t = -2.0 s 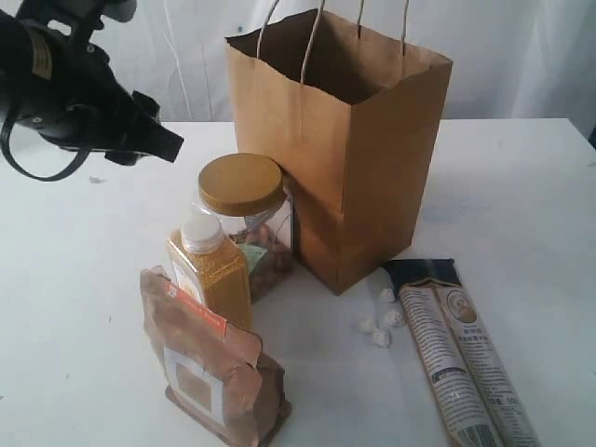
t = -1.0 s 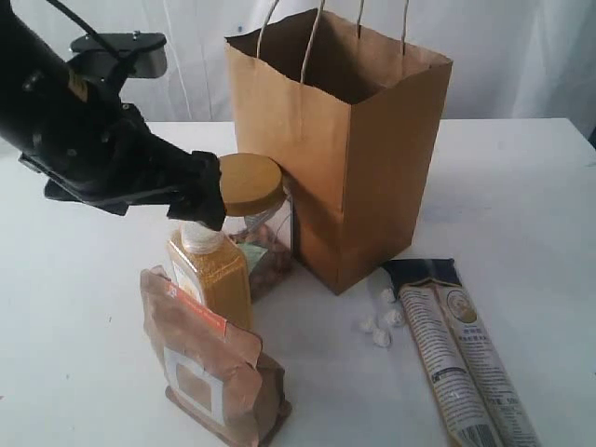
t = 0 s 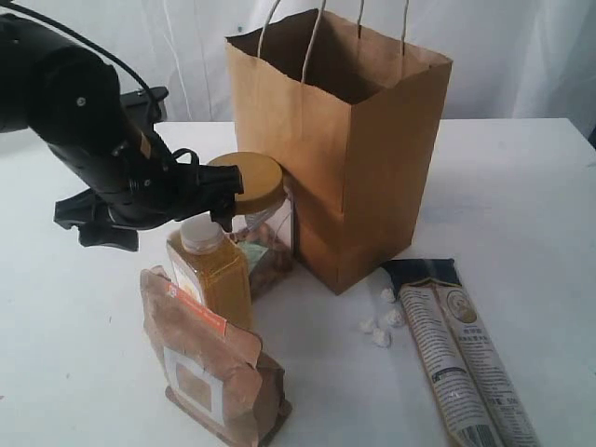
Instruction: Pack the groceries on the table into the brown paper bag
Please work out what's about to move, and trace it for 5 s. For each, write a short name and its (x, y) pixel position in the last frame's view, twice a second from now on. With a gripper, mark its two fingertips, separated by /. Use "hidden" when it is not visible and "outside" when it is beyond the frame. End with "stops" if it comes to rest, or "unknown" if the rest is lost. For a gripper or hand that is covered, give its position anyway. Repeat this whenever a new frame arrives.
yellow grain bottle with white cap: (212, 277) (212, 277) (202, 282) (191, 286) (187, 288) (187, 288) (187, 288) (191, 288) (192, 289) (202, 277) (206, 273)
brown pouch with orange strip: (212, 361) (212, 361) (208, 365) (204, 368) (202, 370) (202, 370) (202, 370) (205, 372) (201, 374) stops
robot's left gripper: (139, 244)/(229, 213) (151, 250)/(238, 220) (144, 261)/(198, 249) (120, 185)/(172, 197) (93, 149)/(115, 198) (61, 249)/(28, 314) (143, 213)/(104, 303) (178, 203)/(153, 293) (187, 228)/(153, 318) (198, 212)/(181, 274) (199, 211)/(181, 288)

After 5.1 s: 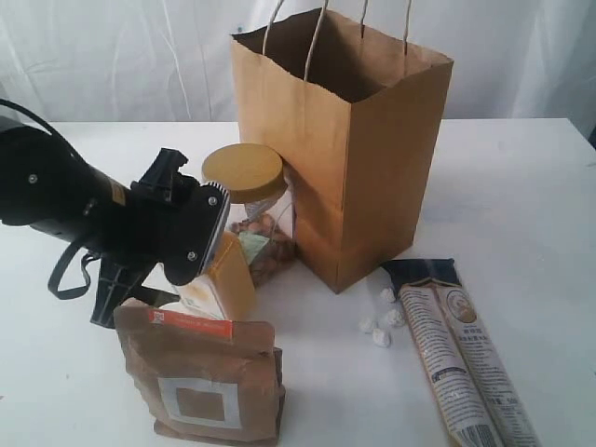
yellow grain bottle with white cap: (207, 273) (183, 213) (160, 152) (180, 95) (370, 46) (484, 6) (390, 4) (386, 14) (392, 23) (361, 25) (345, 34)
robot's left gripper: (200, 214)/(182, 295) (204, 226)/(191, 289) (159, 161)/(158, 229) (102, 25)/(155, 89) outside outside/(493, 23) outside outside/(402, 2) outside/(404, 15) outside/(362, 14) outside/(359, 28)

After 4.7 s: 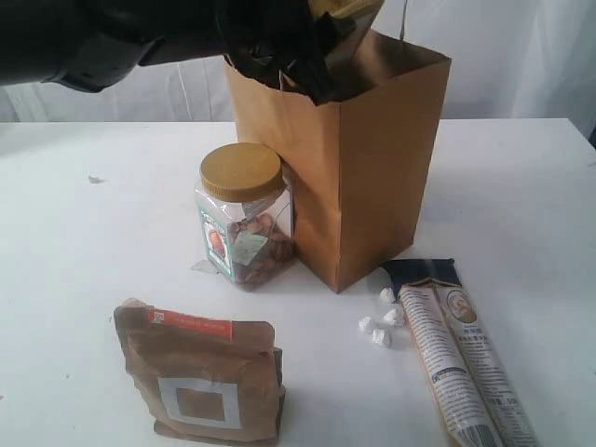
yellow grain bottle with white cap: (340, 25) (348, 39) hidden hidden hidden hidden hidden hidden hidden hidden hidden
brown pouch with orange strip: (200, 374) (200, 374) (200, 374) (200, 374) (200, 374) (200, 374) (200, 374) (200, 374) (200, 374) (199, 378) (196, 388)
robot's left gripper: outside/(353, 15) outside/(359, 32) (319, 8)/(358, 56) outside/(356, 45) outside/(360, 52) outside outside outside outside (83, 123)/(140, 186) (83, 191)/(136, 236)

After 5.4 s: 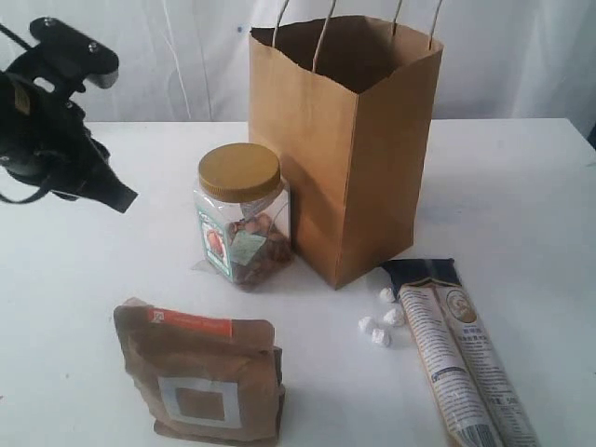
robot's left gripper: (89, 168)/(117, 181) (143, 150)/(146, 153) (154, 131)/(230, 154) (196, 114)/(265, 136) (235, 128)/(286, 168) (232, 139)/(275, 188) (230, 128)/(276, 176) (231, 135)/(275, 184) (230, 140)/(278, 184) (226, 147)/(274, 190) (226, 147)/(273, 189)

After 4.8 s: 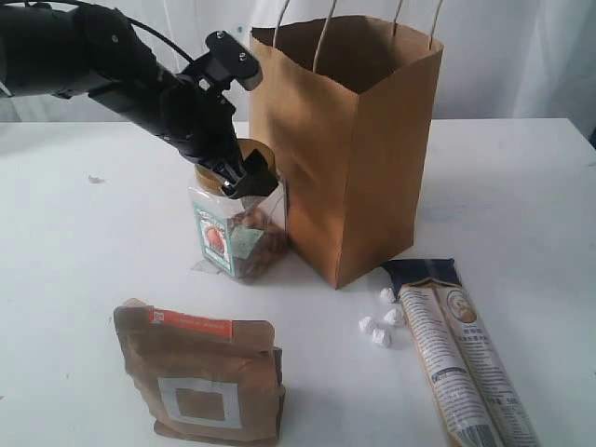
clear nut jar with gold lid: (238, 210) (210, 218) (305, 150) (358, 123) (384, 66) (419, 24) (415, 14) (385, 8) (377, 5) (371, 24) (363, 42)
robot's left gripper: (226, 147)/(274, 189) (208, 147)/(254, 194) (248, 28)/(308, 50) outside/(409, 11) outside outside outside outside outside outside outside

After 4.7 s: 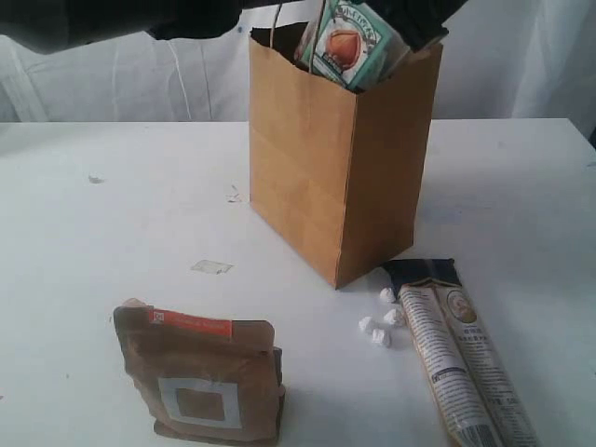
clear nut jar with gold lid: (366, 36) (360, 46) (355, 56) (349, 65) (339, 82) (327, 98) (320, 104) (316, 104) stops
robot's left gripper: outside outside outside outside outside/(409, 15) outside/(409, 16) outside/(400, 15) outside outside stops

